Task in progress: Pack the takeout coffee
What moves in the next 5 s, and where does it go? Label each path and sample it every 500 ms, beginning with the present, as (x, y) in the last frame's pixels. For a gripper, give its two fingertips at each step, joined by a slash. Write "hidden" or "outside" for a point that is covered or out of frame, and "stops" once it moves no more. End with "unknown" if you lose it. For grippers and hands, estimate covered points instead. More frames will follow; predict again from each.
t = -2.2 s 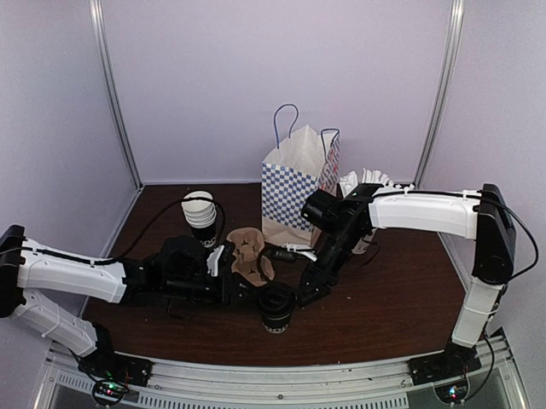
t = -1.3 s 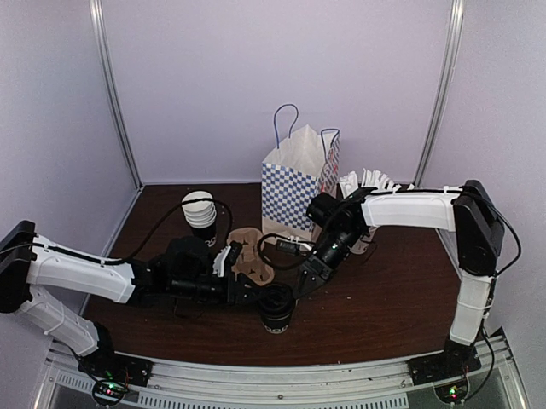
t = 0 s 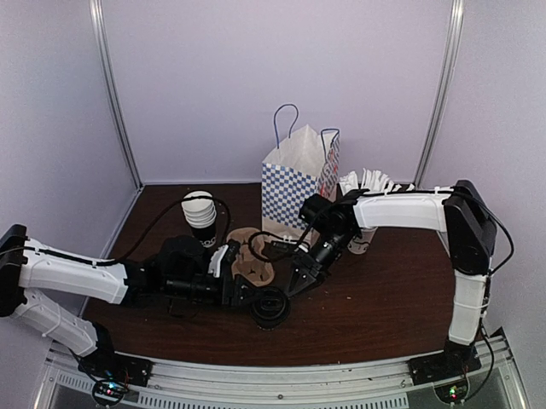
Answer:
black lidded coffee cup: (270, 308) (266, 306) (265, 307) (263, 308) (259, 310) (257, 312) (257, 313) (257, 312) (258, 309) (260, 307) (263, 306)
robot's left gripper: (250, 295)/(263, 295) (248, 297)/(261, 298) (245, 298)/(257, 298) (243, 298)/(254, 298) (233, 292)/(245, 294) (234, 280)/(247, 285) (226, 284)/(239, 289) (233, 317)/(248, 325) (221, 299)/(238, 307) (220, 293)/(237, 301) (224, 294)/(240, 298)
robot's right gripper: (287, 297)/(289, 297) (280, 288)/(282, 289) (280, 292)/(281, 293) (277, 295)/(279, 296) (275, 303)/(278, 306) (289, 294)/(293, 292) (291, 291)/(295, 287) (271, 289)/(276, 286) (278, 304)/(280, 302) (280, 303)/(282, 301) (289, 295)/(292, 294)

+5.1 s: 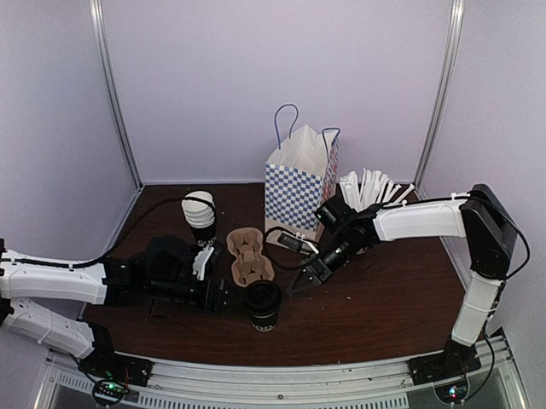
black lidded coffee cup: (264, 305) (265, 304) (266, 302) (270, 301) (274, 301) (275, 301) (275, 301) (274, 300) (274, 300) (271, 301) (268, 302)
robot's left gripper: (230, 296)/(245, 299) (236, 300)/(251, 303) (228, 287)/(246, 291) (240, 278)/(256, 283) (245, 277)/(261, 282) (244, 276)/(261, 281) (243, 280)/(260, 284) (253, 295)/(270, 298) (254, 293)/(269, 295) (257, 289)/(272, 290) (254, 288)/(269, 289)
robot's right gripper: (288, 292)/(291, 291) (275, 281)/(278, 280) (283, 294)/(285, 293) (291, 295)/(294, 293) (294, 284)/(297, 284) (292, 286)/(295, 286) (291, 285)/(294, 286) (290, 286)/(292, 287) (289, 286)/(291, 288) (286, 288)/(287, 290) (283, 286)/(284, 287)

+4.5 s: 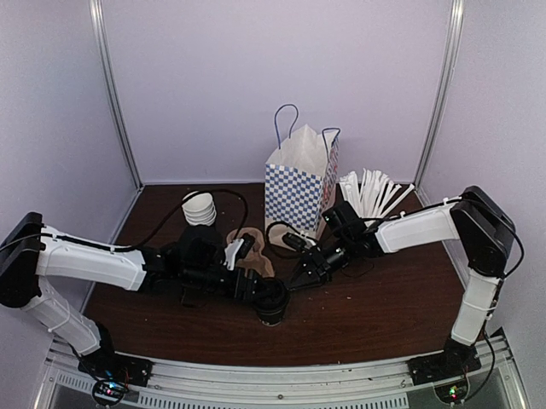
robot's left gripper: (257, 289)/(272, 290) (254, 288)/(269, 289) (253, 287)/(267, 289) (250, 286)/(263, 288) (251, 285)/(260, 289) (272, 286)/(277, 292) (259, 279)/(267, 290) (238, 261)/(251, 273) (238, 325)/(247, 333) (240, 303)/(252, 311) (228, 297)/(241, 304)
robot's right gripper: (285, 287)/(286, 289) (283, 286)/(284, 287) (281, 288)/(282, 289) (280, 291)/(282, 293) (304, 288)/(307, 289) (301, 307)/(303, 306) (293, 311)/(295, 311) (293, 303)/(295, 302) (285, 293)/(287, 291) (284, 307)/(286, 305) (283, 309)/(284, 307)

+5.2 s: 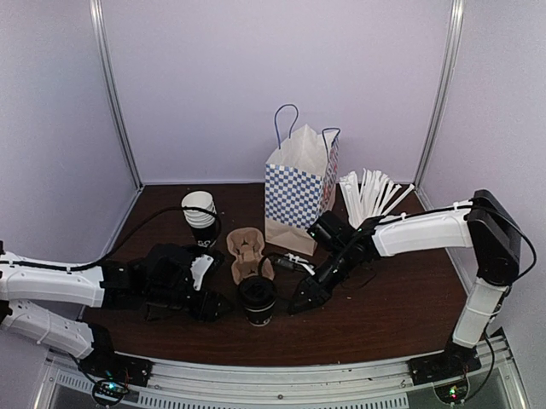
black lidded coffee cup: (258, 300) (258, 300) (258, 300) (257, 299) (255, 299) (253, 296) (253, 293) (253, 291) (255, 290) (257, 290) (253, 288)
robot's left gripper: (220, 299)/(234, 307) (214, 283)/(234, 292) (232, 281)/(251, 286) (237, 282)/(255, 286) (238, 283)/(256, 286) (238, 281)/(256, 283) (238, 277)/(255, 278) (240, 278)/(256, 279) (244, 275)/(258, 278) stops
robot's right gripper: (288, 313)/(290, 311) (291, 288)/(294, 288) (278, 290)/(281, 292) (275, 296)/(278, 299) (271, 293)/(273, 295) (269, 290)/(270, 294) (265, 290)/(265, 294) (282, 265)/(284, 262) (288, 307)/(286, 300) (273, 297)/(271, 288) (266, 295)/(264, 288)

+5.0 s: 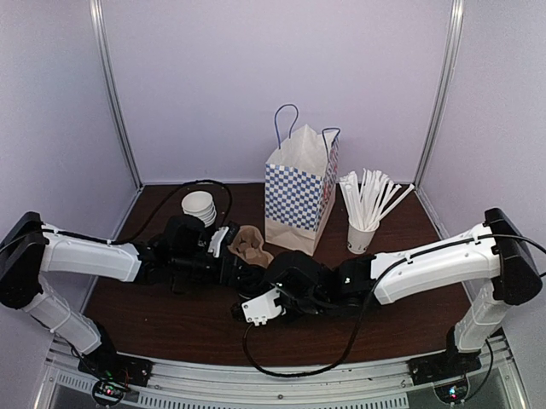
black lidded coffee cup: (253, 288) (252, 286) (249, 285) (248, 284) (245, 282) (243, 281) (244, 282) (247, 283) (247, 284) (241, 289) (232, 290)
robot's left gripper: (244, 275)/(258, 277) (245, 275)/(257, 277) (244, 274)/(256, 276) (243, 273)/(255, 274) (242, 273)/(254, 274) (240, 273)/(252, 274) (240, 273)/(252, 274) (240, 273)/(251, 274) (239, 273)/(250, 274) (228, 280)/(241, 281) (214, 283)/(230, 285)
robot's right gripper: (266, 295)/(264, 288) (265, 293)/(264, 287) (259, 292)/(258, 290) (256, 294)/(255, 293) (252, 295)/(252, 295) (248, 296)/(248, 296) (247, 297)/(247, 292) (249, 295)/(248, 293) (249, 295)/(249, 294) (271, 303)/(269, 288) (286, 290)/(289, 280)

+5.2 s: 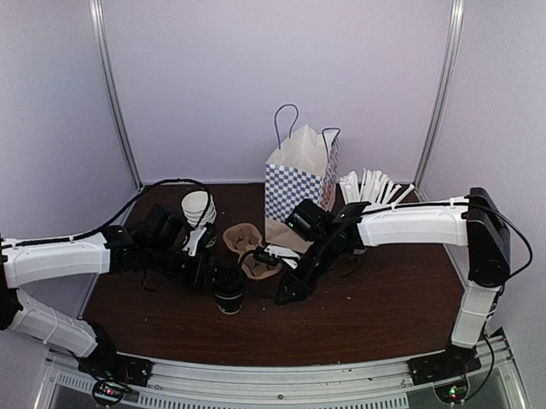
black lidded coffee cup: (229, 291) (225, 291) (224, 291) (222, 292) (220, 293) (219, 294) (217, 296) (217, 297) (216, 303) stops
robot's left gripper: (213, 278)/(230, 280) (201, 278)/(219, 279) (207, 278)/(224, 279) (212, 277)/(227, 277) (213, 279)/(227, 278) (205, 280)/(220, 280) (196, 272)/(212, 272) (187, 294)/(200, 293) (192, 283)/(209, 285) (202, 286)/(218, 290) (181, 281)/(195, 280)
robot's right gripper: (278, 302)/(282, 296) (250, 288)/(256, 288) (238, 280)/(243, 283) (241, 281)/(243, 282) (241, 283)/(242, 284) (231, 278)/(234, 279) (227, 279)/(230, 279) (226, 279)/(229, 279) (228, 286)/(235, 286) (236, 289)/(242, 287) (240, 280)/(245, 274)

